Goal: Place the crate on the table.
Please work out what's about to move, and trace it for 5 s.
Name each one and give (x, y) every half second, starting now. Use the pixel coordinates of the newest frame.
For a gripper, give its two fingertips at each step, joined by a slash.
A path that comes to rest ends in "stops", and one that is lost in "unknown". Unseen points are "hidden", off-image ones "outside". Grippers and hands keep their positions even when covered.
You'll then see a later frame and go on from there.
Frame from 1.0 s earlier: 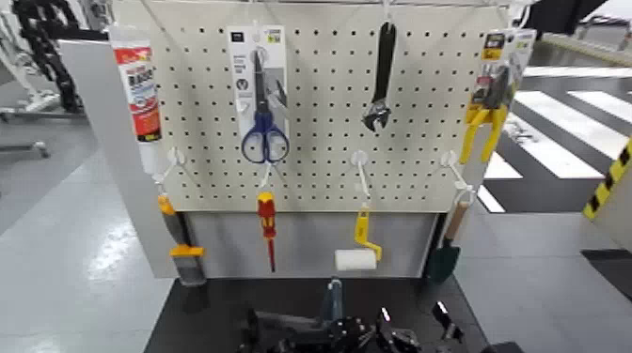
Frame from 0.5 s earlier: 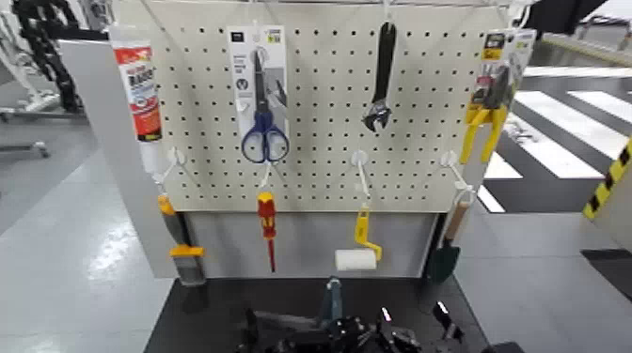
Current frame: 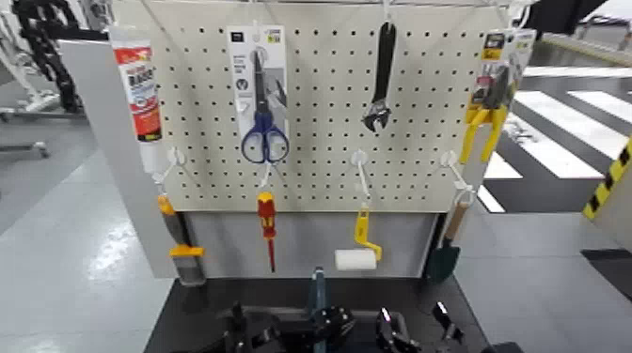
dark blue crate with handle: (319, 344) (312, 338) (309, 333) (306, 327) (303, 324) (305, 324) stops
left gripper: (347, 313)/(349, 323) (335, 304)/(337, 315) (332, 296)/(334, 306) (329, 288)/(331, 298) (328, 282)/(329, 293) (329, 282)/(331, 293) (324, 283)/(325, 301) (313, 281)/(315, 312) (302, 279)/(304, 322) (276, 286)/(273, 325) (250, 293)/(241, 327)

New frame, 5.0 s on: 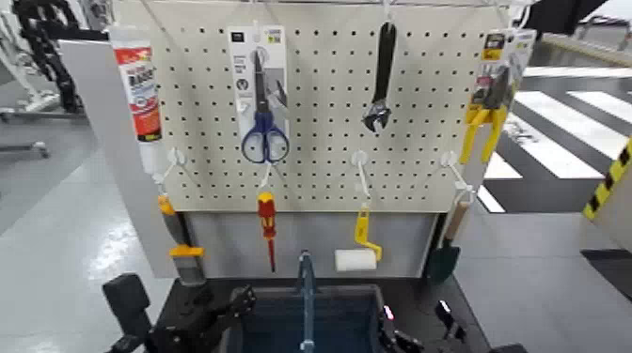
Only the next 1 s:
left gripper: (250, 293)/(241, 327) (221, 306)/(222, 333) (219, 311)/(220, 338)

